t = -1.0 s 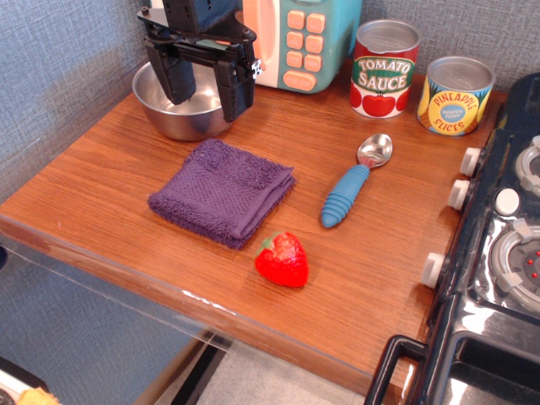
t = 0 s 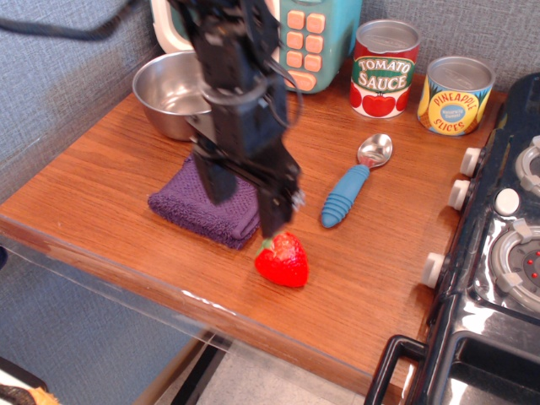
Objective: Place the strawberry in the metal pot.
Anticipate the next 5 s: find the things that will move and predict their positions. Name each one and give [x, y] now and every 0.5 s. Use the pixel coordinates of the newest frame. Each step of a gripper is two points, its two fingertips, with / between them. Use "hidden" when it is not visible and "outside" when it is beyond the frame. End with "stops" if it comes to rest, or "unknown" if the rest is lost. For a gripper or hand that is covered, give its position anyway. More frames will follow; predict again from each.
red toy strawberry: [282, 260] [282, 260] [283, 265] [276, 237] [269, 209] [247, 143] [221, 85] [202, 83] [186, 104] [184, 110] [183, 113]
black robot gripper: [220, 199]/[273, 233] [242, 236]/[292, 274] [253, 257]/[301, 299] [247, 231]/[295, 266] [241, 205]/[288, 233] [220, 145]/[266, 164] [193, 92]/[238, 103] [176, 91]/[219, 99] [159, 111]/[203, 120] [157, 114]/[206, 123] [153, 85]/[205, 95]

